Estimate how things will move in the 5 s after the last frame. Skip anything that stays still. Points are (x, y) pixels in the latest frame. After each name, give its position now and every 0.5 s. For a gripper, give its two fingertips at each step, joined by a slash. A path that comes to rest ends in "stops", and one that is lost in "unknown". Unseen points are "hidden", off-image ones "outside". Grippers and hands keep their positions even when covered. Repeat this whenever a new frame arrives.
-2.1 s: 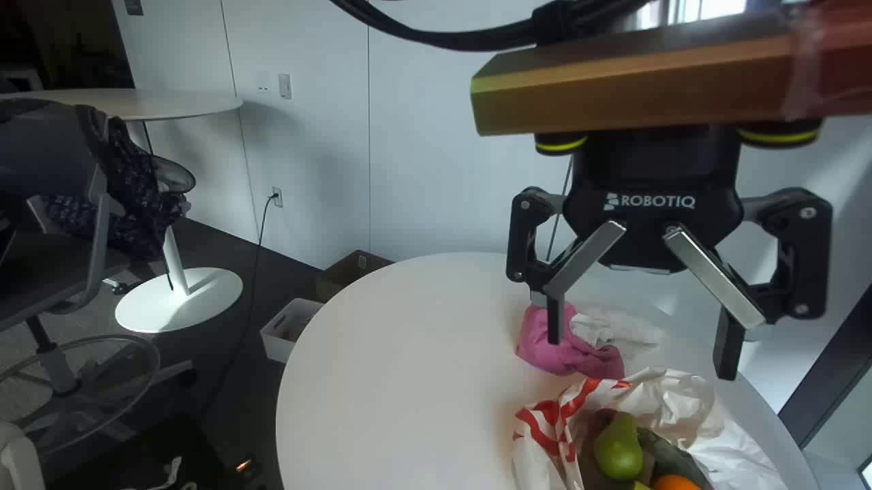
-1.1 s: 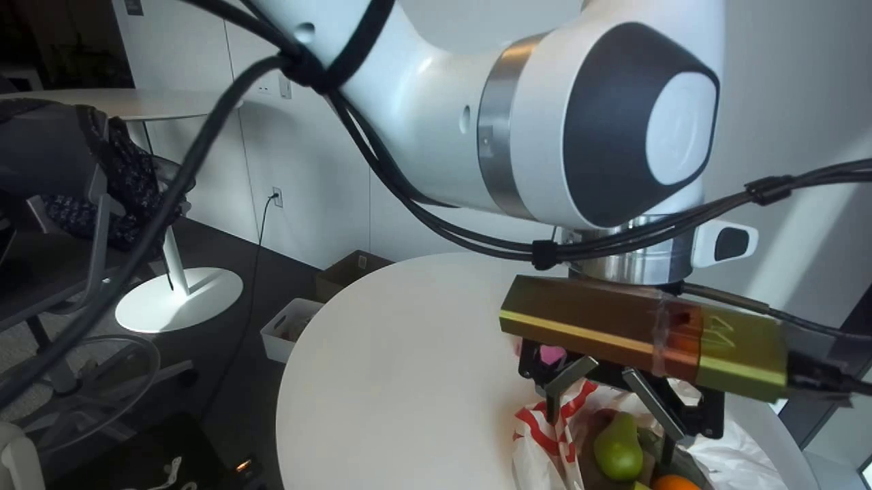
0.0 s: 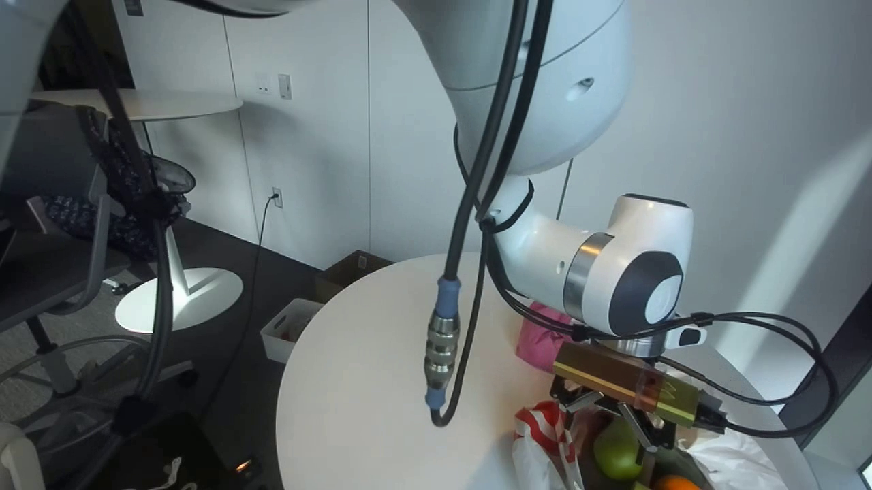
green pear: (619, 448) (619, 449) (623, 453) (625, 444) (578, 398) (551, 383) (541, 384) stops
gripper: (637, 458)/(571, 428) (645, 462)/(582, 435) (650, 471)/(601, 452) (657, 455)/(606, 439) (598, 402)/(556, 395) (567, 376)/(531, 375) (558, 390)/(523, 389) (578, 367)/(531, 367) (709, 404)/(642, 397) outside/(678, 486) outside/(626, 473)

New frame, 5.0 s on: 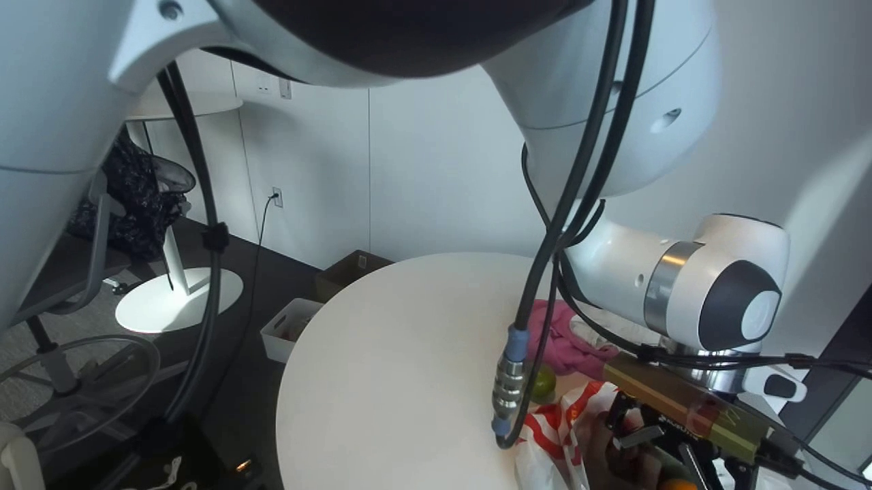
small yellow tub: hidden hidden hidden hidden hidden (637, 468) (546, 395) (475, 370) (445, 391) (449, 400) (451, 397)
gripper: outside/(626, 473) outside/(617, 487) outside outside outside outside (561, 421)/(538, 417) (481, 398)/(470, 398) (451, 416)/(441, 417) (479, 414)/(449, 419) (572, 404)/(519, 413)

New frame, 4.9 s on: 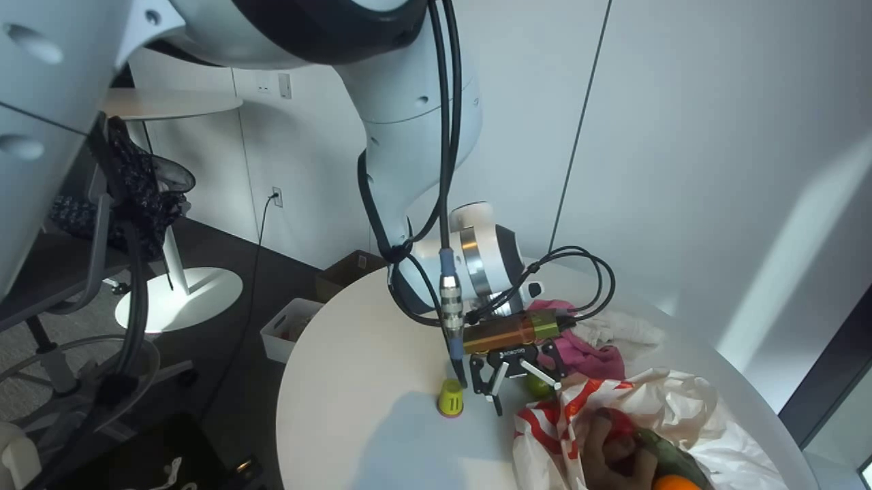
bright green ball: hidden hidden hidden hidden hidden hidden hidden hidden (726, 487) (630, 398) (543, 374)
gripper: (556, 402)/(504, 412) (704, 428)/(627, 417) outside/(657, 448) outside/(666, 487) outside outside outside outside outside (668, 398)/(617, 382) (531, 350)/(492, 345)

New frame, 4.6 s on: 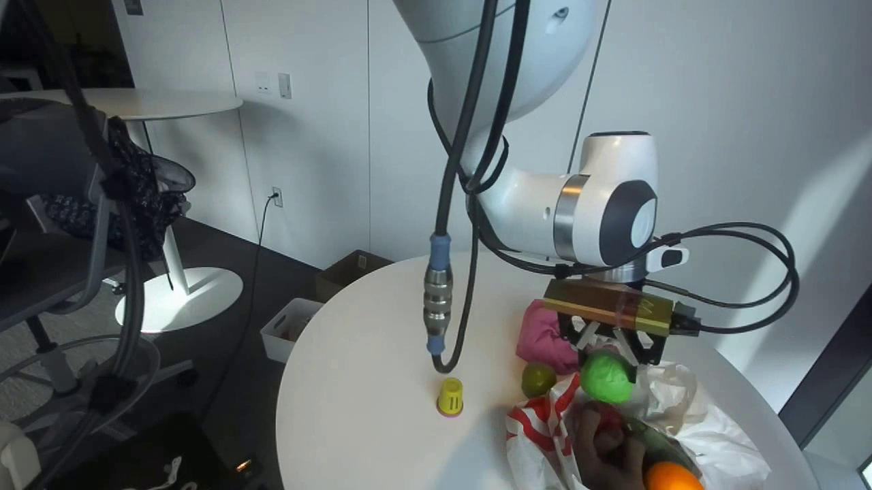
bright green ball: (608, 377) (527, 373) (477, 375) (482, 385) (476, 380) (463, 373) stops
gripper: (633, 379)/(586, 366) (518, 352)/(480, 348) (494, 372)/(459, 374) (505, 367)/(462, 371) (573, 356)/(523, 360) (718, 431)/(640, 412) outside/(624, 450) outside/(645, 451) outside/(664, 473) outside/(670, 478) outside

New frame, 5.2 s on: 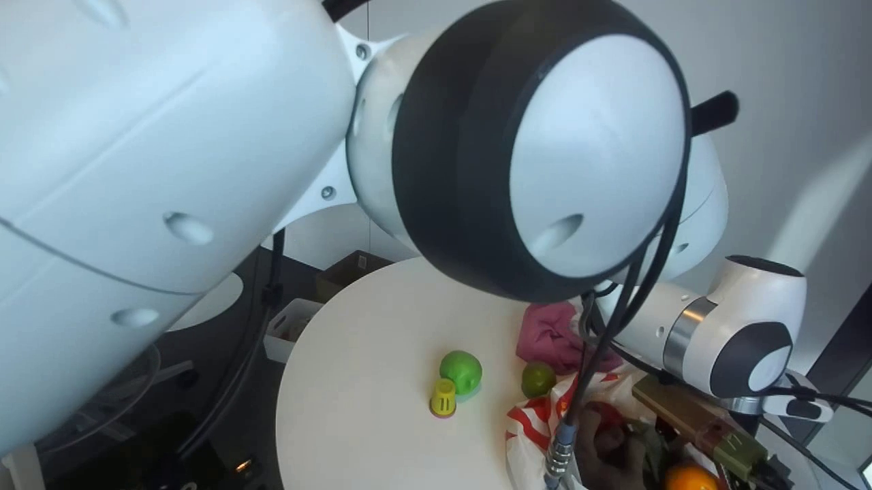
orange: (691, 485) (634, 386) (523, 340) (489, 353) (488, 361) stops
gripper: outside/(678, 473) (661, 393)/(615, 370) (542, 340)/(506, 330) (507, 352)/(472, 347) (502, 360)/(469, 356) (520, 347)/(479, 343) (608, 337)/(556, 328) (675, 441)/(606, 411) (676, 487)/(605, 450) outside/(602, 467) outside/(604, 474)

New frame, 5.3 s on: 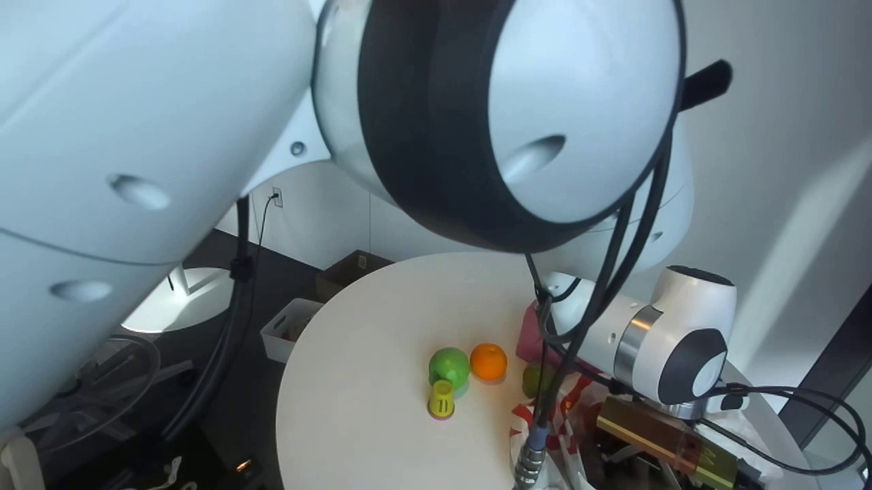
brown plush animal: (612, 460) (632, 468) (657, 459) (688, 411) (628, 354) (531, 361) (442, 389) (386, 411) (384, 408) (381, 406) (377, 412)
white and red plastic bag: (642, 437) (659, 440) (672, 443) stops
gripper: outside/(613, 479) outside (664, 468)/(654, 463) (689, 378)/(677, 377) (609, 323)/(601, 324) (519, 332)/(511, 333) (431, 367)/(423, 367) (369, 382)/(361, 383) (364, 367)/(356, 368) (383, 383)/(369, 384) (418, 347)/(379, 351)

